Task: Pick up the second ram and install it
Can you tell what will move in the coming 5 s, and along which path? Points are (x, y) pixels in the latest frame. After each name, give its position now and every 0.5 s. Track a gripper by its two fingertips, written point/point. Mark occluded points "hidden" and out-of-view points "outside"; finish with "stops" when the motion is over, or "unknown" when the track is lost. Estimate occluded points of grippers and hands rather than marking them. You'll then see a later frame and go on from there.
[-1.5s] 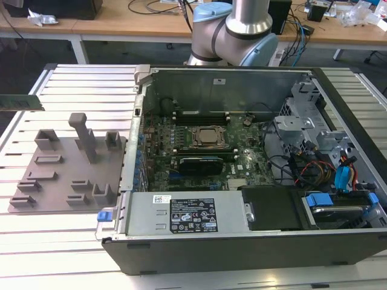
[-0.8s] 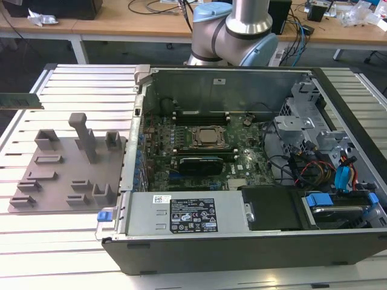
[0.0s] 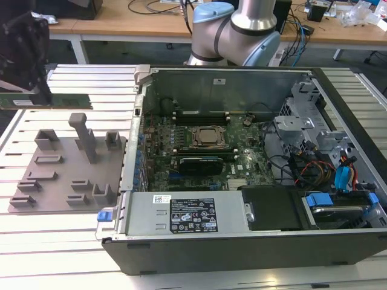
green RAM stick: (42, 101) (64, 101) (86, 101) (109, 101) (132, 101) (151, 101) (173, 101) (192, 101) (210, 101) (228, 100) (245, 100)
gripper: (54, 99)/(53, 100) (78, 99)/(77, 100) (98, 99)/(97, 100) (117, 99)/(116, 100) (137, 99)/(136, 100) (158, 99)/(158, 100) (177, 99)/(177, 100) (192, 99)/(192, 100) (217, 99)/(217, 100) (235, 98)/(235, 100) (251, 98)/(251, 100)

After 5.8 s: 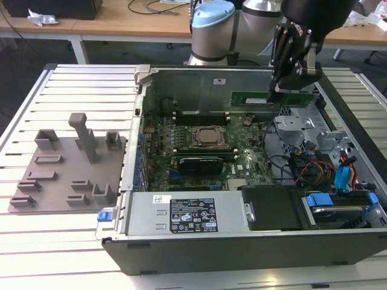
green RAM stick: (272, 99) (265, 102) (257, 104) (252, 108) (249, 113) (245, 118) (238, 117) (229, 114) (227, 114) (219, 116) (211, 119)
gripper: (274, 97)/(275, 98) (272, 97)/(272, 98) (256, 102)/(256, 103) (251, 111)/(251, 112) (247, 113)/(247, 115) (245, 118)/(245, 120) (238, 118)/(238, 119) (229, 112)/(229, 114) (227, 113)/(227, 114) (226, 113)/(227, 114) (212, 118)/(212, 119)

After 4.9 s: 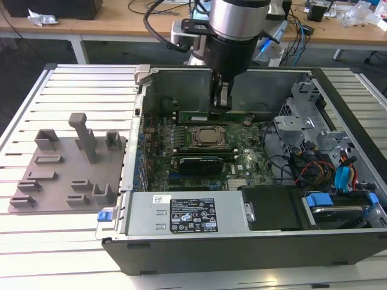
green RAM stick: (212, 118) (210, 124) (209, 129) (209, 133) (209, 137) (208, 140) (207, 143) (207, 145) stops
gripper: (212, 116)/(212, 118) (210, 124)/(210, 126) (209, 128)/(209, 129) (209, 133)/(209, 135) (209, 136)/(209, 138) (207, 138)/(207, 140) (207, 142)/(207, 143) (206, 144)/(206, 145) stops

